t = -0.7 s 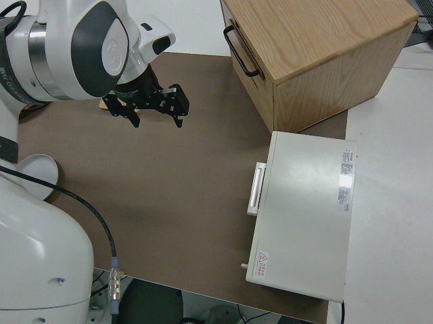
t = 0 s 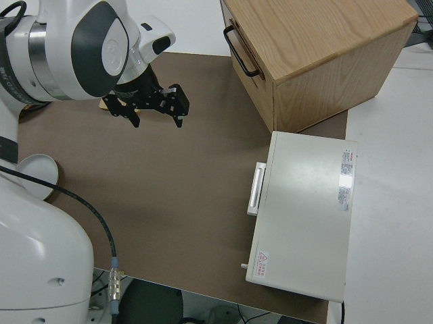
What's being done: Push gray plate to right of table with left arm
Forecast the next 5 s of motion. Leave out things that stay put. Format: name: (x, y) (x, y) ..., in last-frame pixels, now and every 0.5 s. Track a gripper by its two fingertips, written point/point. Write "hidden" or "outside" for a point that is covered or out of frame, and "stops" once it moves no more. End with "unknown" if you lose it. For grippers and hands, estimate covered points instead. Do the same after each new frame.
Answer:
gray plate: (34, 179) (34, 179) (34, 179) (34, 179) (35, 177) (37, 172) (39, 168) (46, 166) (56, 166) (72, 165) (100, 165)
left gripper: outside outside outside outside outside outside (21, 168)/(18, 170) (28, 168)/(24, 171) (37, 169)/(33, 171) (52, 170)/(49, 172) (80, 173)/(76, 175)

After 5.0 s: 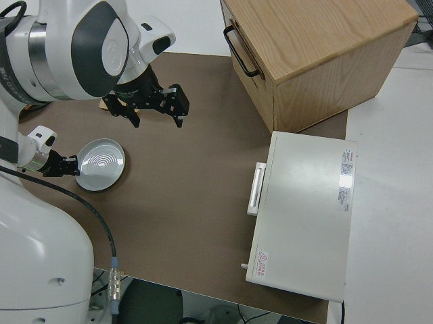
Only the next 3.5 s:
gray plate: (100, 165) (122, 169) (132, 170) (136, 171) stops
left gripper: (80, 173)/(76, 175) (102, 179)/(99, 181) (113, 178)/(104, 182) (119, 172)/(100, 180) (113, 163)/(87, 172) (74, 142)/(47, 145) outside outside

